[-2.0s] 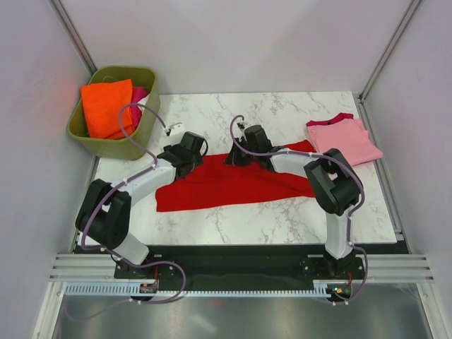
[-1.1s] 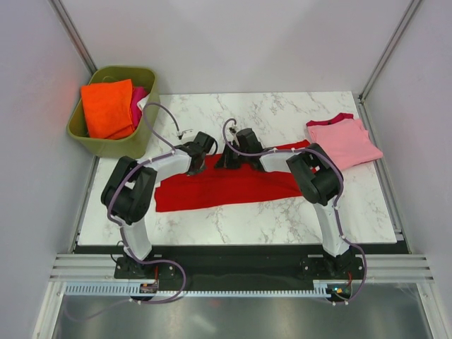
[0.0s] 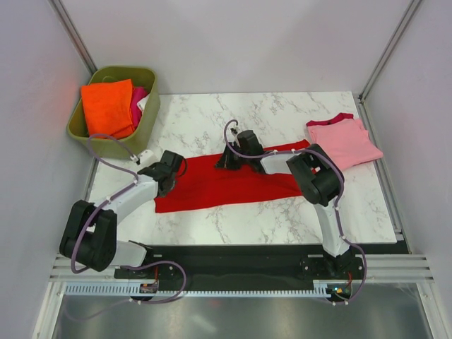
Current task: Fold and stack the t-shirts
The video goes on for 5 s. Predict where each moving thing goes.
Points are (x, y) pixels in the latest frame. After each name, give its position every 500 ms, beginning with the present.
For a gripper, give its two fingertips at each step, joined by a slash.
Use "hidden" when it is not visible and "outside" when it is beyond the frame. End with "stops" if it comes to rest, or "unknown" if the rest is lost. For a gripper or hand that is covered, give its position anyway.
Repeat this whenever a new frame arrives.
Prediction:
robot's left gripper: (164, 186)/(164, 186) (193, 166)/(193, 166) (251, 147)/(251, 147) (260, 155)/(260, 155) (259, 151)/(259, 151) (259, 151)/(259, 151) (261, 151)/(261, 151) (260, 150)/(260, 150) (260, 150)/(260, 150) (249, 150)/(264, 148) (256, 181)/(268, 181)
robot's right gripper: (217, 167)/(217, 167) (238, 153)/(243, 154) (281, 154)/(291, 156) (282, 156)/(287, 157) (283, 158)/(283, 158) (271, 194)/(277, 195) (280, 174)/(287, 176) (293, 191)/(294, 191) (287, 200)/(289, 200) (301, 187)/(308, 190) (304, 193)/(311, 196)

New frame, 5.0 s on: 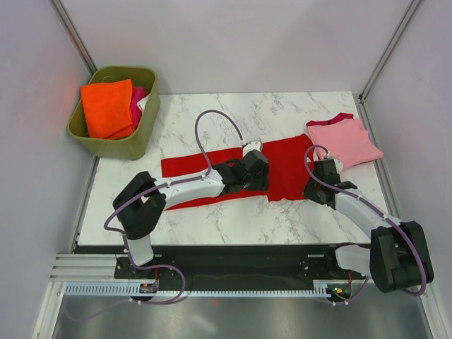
robot's left gripper: (256, 183)/(268, 184) (264, 196)/(274, 196) (264, 201)/(272, 202) (267, 201)/(272, 201) (270, 197)/(272, 197) (269, 198)/(269, 198) (266, 194)/(266, 194) (268, 189)/(268, 189) (267, 182)/(267, 182) (264, 175)/(265, 174) (260, 168)/(272, 160)
robot's right gripper: (304, 194)/(311, 196) (305, 190)/(312, 193) (303, 195)/(308, 197) (305, 197)/(305, 197) (304, 195)/(304, 195) (303, 192)/(303, 192) (299, 188)/(299, 188) (300, 182)/(300, 182) (302, 178)/(302, 178) (302, 165)/(302, 166) (303, 147)/(307, 159)

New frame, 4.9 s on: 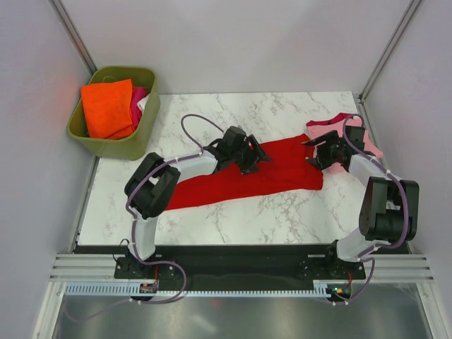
red t-shirt: (242, 172) (242, 172) (242, 172) (242, 172) (242, 172) (242, 172) (234, 173) stops
robot's left gripper: (259, 169)/(271, 160) (253, 169)/(268, 167) (257, 164)/(270, 164) (263, 166)/(274, 166) (267, 170)/(276, 170) (268, 170)/(277, 169) (256, 168)/(269, 165) (261, 164)/(274, 161) (253, 154)/(267, 154) (247, 161)/(253, 161) (251, 167)/(256, 167)
robot's right gripper: (303, 145)/(307, 159) (295, 163)/(302, 169) (287, 174)/(292, 179) (286, 174)/(291, 179) (285, 170)/(291, 177) (284, 160)/(289, 167) (281, 146)/(287, 153) (290, 145)/(297, 151) (287, 164)/(290, 166) (270, 180)/(270, 180) (262, 188)/(262, 188)

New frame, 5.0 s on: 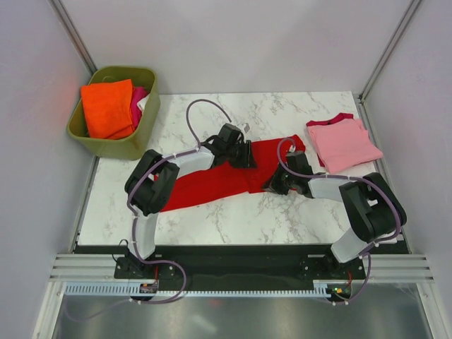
robot's left gripper: (251, 167)/(256, 167) (243, 166)/(250, 165) (238, 161)/(250, 158) (249, 167)/(258, 166) (248, 168)/(256, 166) (250, 170)/(256, 169) (252, 168)/(255, 167) (250, 168)/(255, 168) stops
robot's right gripper: (262, 188)/(262, 188) (255, 162)/(255, 162) (266, 151)/(271, 154) (288, 161)/(294, 163) (289, 167)/(295, 168) (289, 166)/(291, 167) (289, 165)/(293, 167) (286, 161)/(290, 162) (288, 165)/(289, 165) (288, 161)/(288, 161) (292, 166)/(292, 166)

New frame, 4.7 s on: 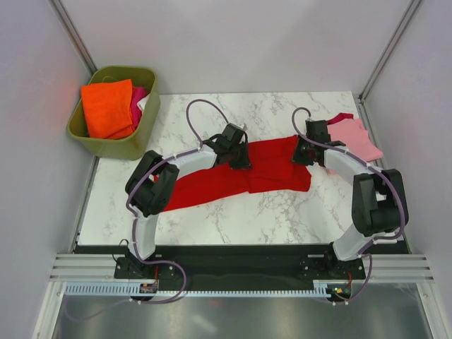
robot's left gripper: (251, 168)/(251, 168) (251, 172)/(251, 172) (250, 175)/(250, 175) (250, 180)/(250, 180) (249, 184)/(249, 184) (247, 185)/(247, 185) (248, 184)/(248, 184) (249, 182)/(249, 182) (248, 183)/(248, 183) (251, 187)/(251, 187) (239, 173)/(250, 172)
robot's right gripper: (291, 161)/(291, 161) (291, 168)/(291, 168) (293, 172)/(293, 172) (293, 182)/(293, 182) (294, 184)/(294, 184) (291, 172)/(291, 172) (287, 176)/(294, 178) (285, 181)/(291, 182) (290, 183)/(290, 183) (294, 182)/(294, 182) (295, 165)/(299, 166)

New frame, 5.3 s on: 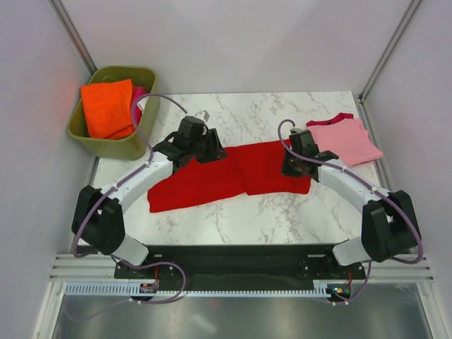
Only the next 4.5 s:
red t-shirt: (230, 174) (229, 174) (225, 154) (219, 150) (220, 150) (230, 157) (242, 167) (247, 172) stops
robot's left gripper: (218, 157)/(227, 156) (196, 163)/(205, 160) (189, 177)/(197, 174) (186, 180)/(186, 180) (184, 168)/(184, 168) (207, 186)/(207, 186) (236, 218)/(236, 218) (221, 179)/(229, 177) (219, 164)/(228, 161) (218, 167)/(226, 164)
robot's right gripper: (281, 173)/(281, 173) (284, 179)/(284, 179) (276, 132)/(276, 132) (273, 122)/(273, 122) (272, 122)/(272, 122) (272, 122)/(272, 122) (270, 122)/(270, 122) (261, 119)/(267, 120) (260, 110)/(267, 111) (266, 127)/(266, 127)

